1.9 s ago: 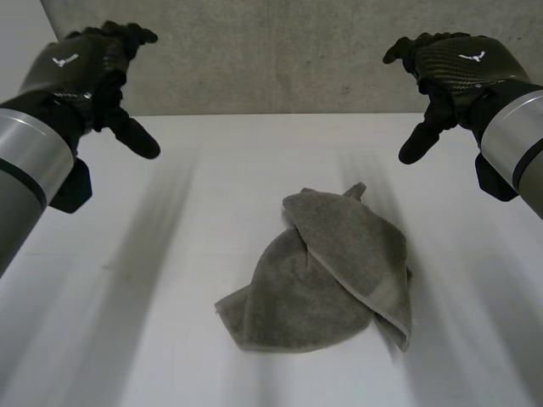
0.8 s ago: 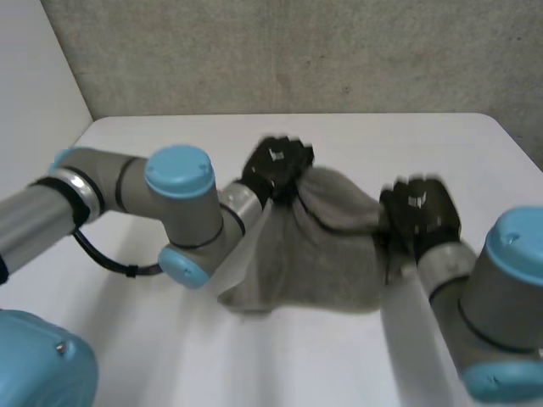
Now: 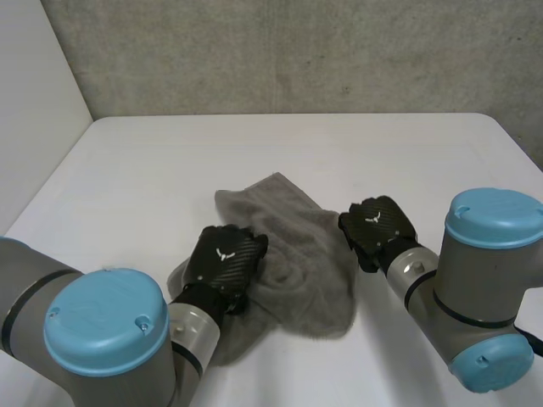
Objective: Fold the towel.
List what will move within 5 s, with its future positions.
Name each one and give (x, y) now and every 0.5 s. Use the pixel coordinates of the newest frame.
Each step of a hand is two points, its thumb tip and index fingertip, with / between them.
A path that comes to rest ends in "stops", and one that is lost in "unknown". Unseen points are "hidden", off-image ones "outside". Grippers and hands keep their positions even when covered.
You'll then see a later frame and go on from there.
gray towel: (271, 270) (260, 273) (260, 273) (259, 266) (255, 231) (252, 196) (260, 229) (267, 228) (268, 227) (270, 221) (271, 218)
left robot hand: (242, 305)/(264, 248) (202, 277)/(224, 192) (218, 272)/(238, 210) (225, 265)/(243, 224) (197, 249)/(210, 214) (170, 233)/(176, 203) (162, 297)/(183, 219) (136, 299)/(160, 226) (134, 297)/(155, 242) (133, 271)/(147, 236) (129, 253)/(139, 235)
right robot hand: (361, 259)/(345, 233) (379, 266)/(365, 242) (376, 267)/(362, 243) (373, 262)/(359, 238) (371, 234)/(358, 211) (369, 206)/(358, 185) (413, 253)/(400, 235) (440, 238)/(430, 223) (441, 239)/(431, 224) (439, 242)/(429, 227) (437, 244)/(427, 229)

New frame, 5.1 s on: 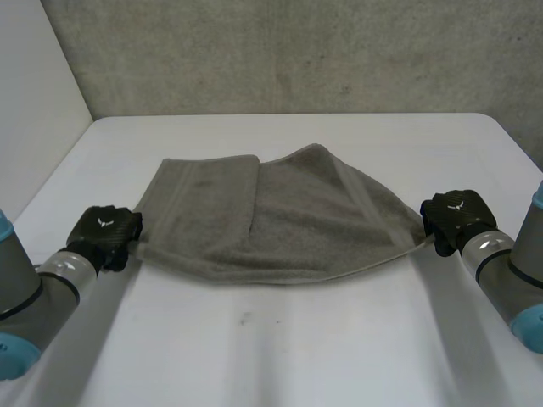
gray towel: (270, 220) (273, 246) (274, 248) (272, 91) (283, 185) (298, 260) (293, 244) (293, 231) (289, 233) (289, 233) (296, 236)
left robot hand: (127, 257)/(137, 238) (85, 288)/(94, 269) (95, 276)/(107, 254) (78, 56)/(88, 42) (134, 199)/(144, 180) (121, 306)/(133, 284) (116, 264)/(126, 242) (145, 223)/(153, 196) (140, 219)/(155, 151) (136, 252)/(149, 174) (139, 263)/(152, 184)
right robot hand: (436, 244)/(427, 229) (477, 254)/(460, 238) (472, 240)/(451, 220) outside (443, 246)/(431, 231) (508, 270)/(489, 256) (493, 225)/(476, 205) (439, 169)/(432, 141) (447, 167)/(436, 101) (454, 236)/(433, 186) (418, 243)/(399, 208)

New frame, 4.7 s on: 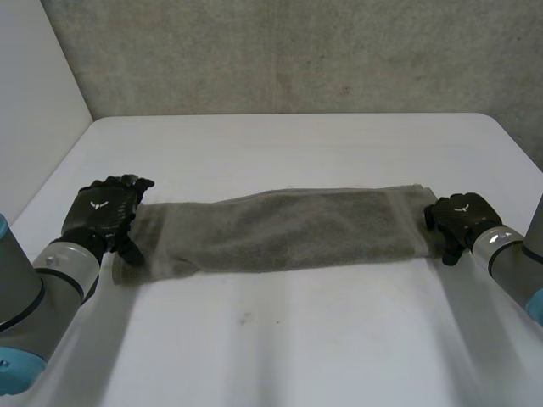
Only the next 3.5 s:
gray towel: (289, 233) (303, 238) (316, 243) (315, 246) (314, 246) (298, 246) (274, 247) (273, 247)
left robot hand: (138, 262)/(152, 183) (139, 264)/(153, 185) (140, 266)/(153, 188) (153, 261)/(169, 180) (201, 239)/(222, 154) (211, 215)/(224, 124) (190, 201)/(191, 108) (239, 198)/(249, 109)
right robot hand: (449, 260)/(430, 224) (389, 227)/(371, 194) (329, 193)/(311, 163) (292, 233)/(265, 182) (364, 252)/(339, 202) (340, 266)/(323, 238) (269, 254)/(247, 208) (342, 237)/(322, 160)

